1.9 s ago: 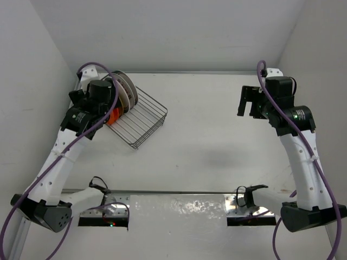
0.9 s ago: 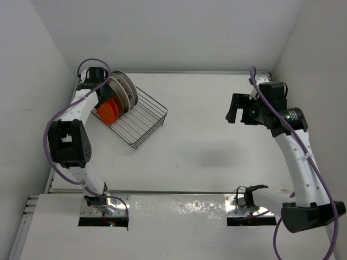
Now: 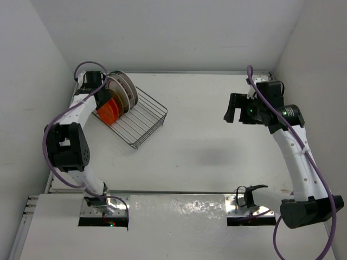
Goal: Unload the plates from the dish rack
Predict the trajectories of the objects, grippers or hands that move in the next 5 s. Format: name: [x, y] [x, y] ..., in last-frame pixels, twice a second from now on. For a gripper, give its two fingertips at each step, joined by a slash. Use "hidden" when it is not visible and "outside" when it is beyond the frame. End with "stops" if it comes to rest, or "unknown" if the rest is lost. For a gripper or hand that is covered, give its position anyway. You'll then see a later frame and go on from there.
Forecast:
orange plate: [105, 111] [105, 107] [164, 72] [199, 102] [204, 102] [220, 105] [231, 105] [233, 103] stops
orange plate: [109, 107] [109, 107] [109, 107] [109, 107] [109, 107] [109, 107] [109, 107] [109, 107] [109, 106] [107, 89] [164, 86]
robot's left gripper: [101, 104]/[107, 99] [103, 94]/[104, 94] [158, 74]/[159, 74] [204, 114]/[204, 115] [208, 108]/[210, 113] [177, 108]/[194, 122] [111, 91]/[130, 83] [102, 99]/[112, 89] [112, 101]/[114, 100] [109, 82]/[110, 82] [188, 98]/[188, 99]
robot's right gripper: [225, 117]/[246, 118] [226, 115]/[247, 116] [224, 86]/[243, 96] [216, 82]/[230, 94] [216, 99]/[217, 99] [242, 101]/[242, 101] [241, 95]/[250, 108] [229, 102]/[244, 113] [228, 108]/[245, 118] [228, 84]/[245, 97] [195, 64]/[210, 77]

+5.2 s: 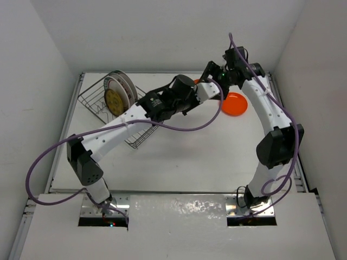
orange plate: [197, 88] [209, 94] [234, 103] stops
yellow patterned plate: [114, 102] [114, 102] hidden [114, 102] [114, 102] [114, 102] [114, 102] [110, 96] [100, 80] hidden hidden
robot's left gripper: [192, 100]/[193, 101] [180, 96]/[194, 114] [139, 91]/[161, 96] [117, 98]/[138, 94] [113, 98]/[128, 87] [109, 98]/[117, 89] [115, 97]/[119, 92] [111, 86]/[111, 85] [159, 81]/[159, 81] [191, 107]/[192, 108] [184, 95]/[198, 112]
robot's right gripper: [195, 88]/[208, 97] [214, 93]/[215, 94] [243, 103]/[245, 105] [235, 97]/[246, 111] [232, 111]/[247, 120] [222, 118]/[241, 125] [222, 120]/[241, 126] [220, 117]/[239, 123] [206, 72]/[221, 84] [198, 93]/[208, 100] [209, 98]/[210, 98]

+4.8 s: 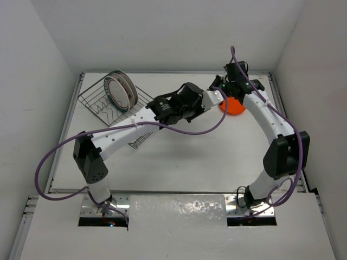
yellow patterned plate: hidden [229, 108] [231, 103] [232, 100] stops
white plate with green rim: [117, 94] [117, 94] [117, 94] [117, 94] [117, 94] [117, 93] [115, 87] hidden [209, 104] [209, 126] [208, 133]
robot's left gripper: [194, 107]/[197, 112] [150, 93]/[170, 99] [143, 107]/[164, 111] [120, 107]/[140, 101] [107, 87]/[117, 78] [119, 85]/[121, 83] [114, 72]/[114, 71] [194, 99]/[195, 100] [201, 113]/[202, 114] [180, 110]/[195, 127] [106, 78]/[124, 68]
robot's right gripper: [199, 99]/[200, 100] [241, 113]/[241, 113] [244, 105]/[246, 109] [235, 110]/[246, 124] [219, 119]/[235, 129] [220, 125]/[238, 133] [220, 117]/[237, 126] [214, 69]/[227, 83] [206, 105]/[215, 112] [216, 122]/[217, 123] [210, 135]/[224, 145]

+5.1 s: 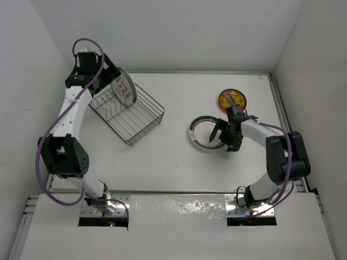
white plate with red characters: [121, 88] [121, 88] [121, 88] [121, 88] [120, 87] hidden hidden hidden [207, 105] [211, 129] [209, 132]
robot's left gripper: [105, 85]/[121, 73] [112, 78]/[122, 68] [119, 80]/[124, 75] [121, 82]/[126, 77] [121, 78]/[122, 78] [118, 64]/[119, 64] [186, 98]/[187, 98] [196, 112]/[197, 113] [190, 100]/[203, 119] [150, 73]/[172, 82] [122, 86]/[141, 78]
robot's right gripper: [211, 141]/[227, 150] [223, 134]/[242, 141] [222, 138]/[241, 144] [221, 136]/[240, 142] [221, 135]/[240, 142] [212, 107]/[230, 117] [201, 76]/[216, 89] [202, 101]/[208, 107] [210, 108]/[211, 108] [224, 129]/[225, 130] [212, 139]/[229, 145]

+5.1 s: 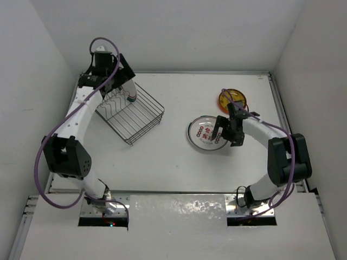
white plate with green rim: [125, 84] [125, 84] [125, 81] [122, 72] [151, 85] [180, 97] [205, 113] [211, 128] [207, 132] stops
robot's left gripper: [118, 85]/[135, 74] [121, 73]/[134, 62] [128, 75]/[130, 73] [125, 63]/[126, 63] [187, 91]/[188, 92] [195, 119]/[196, 120] [193, 106]/[204, 126] [155, 86]/[178, 96] [143, 100]/[165, 100] [119, 102]/[140, 96] [97, 122]/[119, 113]
robot's right gripper: [213, 139]/[231, 145] [218, 138]/[236, 143] [218, 142]/[237, 145] [218, 128]/[237, 133] [209, 81]/[225, 93] [200, 104]/[213, 115] [216, 117]/[217, 117] [217, 127]/[228, 135] [213, 137]/[231, 142] [229, 125]/[250, 127] [261, 127]/[289, 129]

